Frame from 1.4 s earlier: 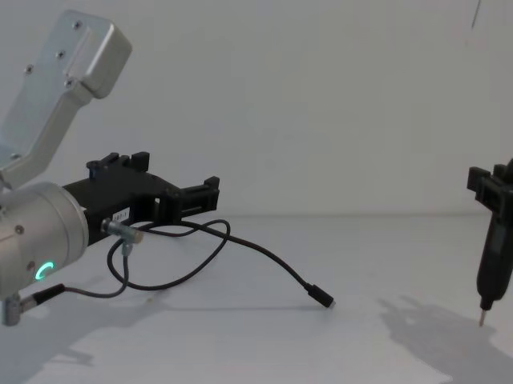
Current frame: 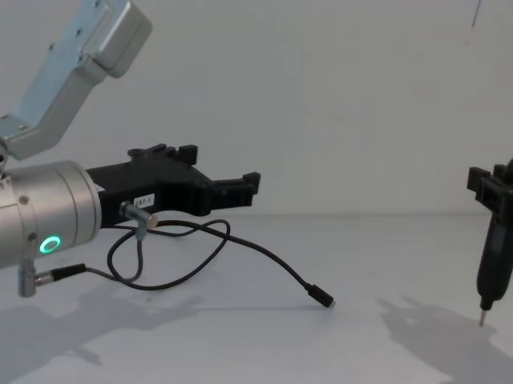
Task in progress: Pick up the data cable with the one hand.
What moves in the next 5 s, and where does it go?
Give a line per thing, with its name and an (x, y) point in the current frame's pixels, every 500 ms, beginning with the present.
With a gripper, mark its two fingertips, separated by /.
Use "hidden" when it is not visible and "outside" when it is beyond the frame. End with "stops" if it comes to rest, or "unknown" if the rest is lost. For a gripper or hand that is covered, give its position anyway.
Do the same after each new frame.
left gripper: (255, 182)/(191, 154) (267, 194)/(216, 165) (270, 206)/(230, 176) (258, 220)/(224, 189) (247, 234)/(219, 202) (244, 244)/(220, 210) (244, 252)/(223, 216) (244, 253)/(225, 217) (247, 254)/(228, 218) (243, 268)/(227, 228) (239, 269)/(227, 239)

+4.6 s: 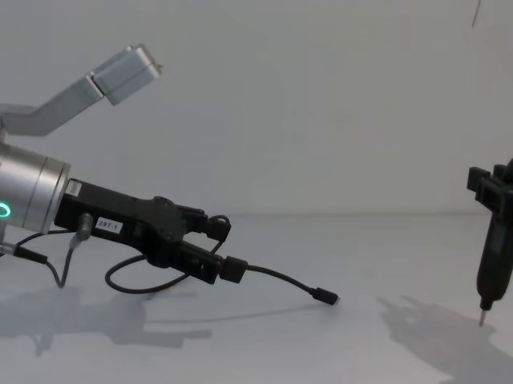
black data cable: (184, 265) (184, 266) (176, 261) (176, 258) (177, 251) (158, 251) (142, 254) (136, 256) (133, 257) stops
black voltage tester pen: (499, 244) (499, 244) (499, 244) (499, 244) (499, 244) (499, 244) (490, 229) (449, 179) (396, 147) (358, 134) (347, 130)
left gripper: (242, 271)/(227, 231) (239, 269)/(228, 241) (232, 261)/(228, 248) (228, 251)/(226, 246) (225, 228)/(222, 223) (194, 210)/(192, 205) (171, 203)/(168, 199) (162, 204)/(160, 200) (157, 205)/(155, 200) stops
right gripper: (474, 178)/(499, 174) (474, 178)/(499, 174) (474, 178)/(499, 174) (474, 178)/(499, 174) (474, 178)/(499, 174) (474, 178)/(499, 174) (466, 164)/(492, 160) (427, 118)/(453, 117) (376, 86)/(402, 88) (338, 73)/(363, 74) (327, 69)/(353, 70)

